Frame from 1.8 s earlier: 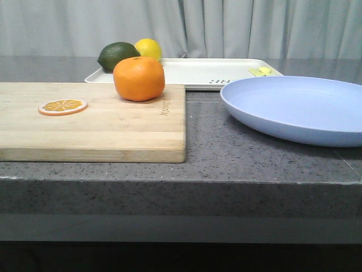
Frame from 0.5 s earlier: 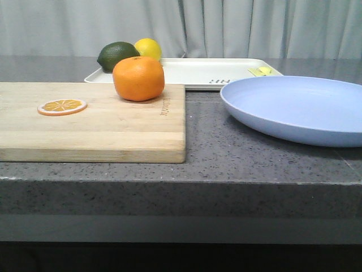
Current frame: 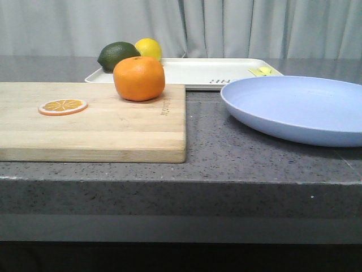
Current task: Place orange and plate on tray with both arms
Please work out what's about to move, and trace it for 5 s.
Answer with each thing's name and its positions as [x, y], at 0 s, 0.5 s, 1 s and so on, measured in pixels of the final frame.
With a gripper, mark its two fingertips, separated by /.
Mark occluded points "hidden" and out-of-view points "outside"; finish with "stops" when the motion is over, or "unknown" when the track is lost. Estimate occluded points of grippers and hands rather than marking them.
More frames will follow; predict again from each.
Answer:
whole orange: [139, 79] [139, 79] [139, 79] [139, 79] [139, 79] [140, 79] [142, 80] [149, 68] [208, 50] [281, 59] [305, 82]
left gripper: outside outside outside outside [80, 18]/[139, 25] [96, 42]/[152, 54] [113, 67]/[164, 83] [129, 70]/[178, 87] [185, 56]/[241, 70] [256, 62]/[318, 78] [279, 78]/[341, 95]

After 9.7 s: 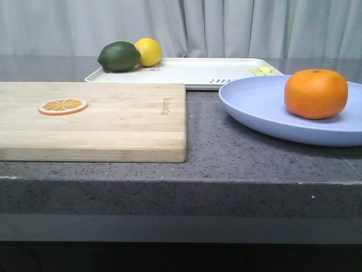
whole orange: [316, 94] [318, 96] [319, 99] [296, 71] [263, 43] [216, 51] [198, 56] [198, 58] stops
light blue plate: [308, 110] [309, 111] [309, 112] [288, 84] [257, 55] [211, 59] [194, 62] [195, 65] stops
right gripper: outside outside outside outside [320, 56]/[327, 62] [262, 63]/[268, 68] [240, 66]/[245, 72] outside outside outside outside

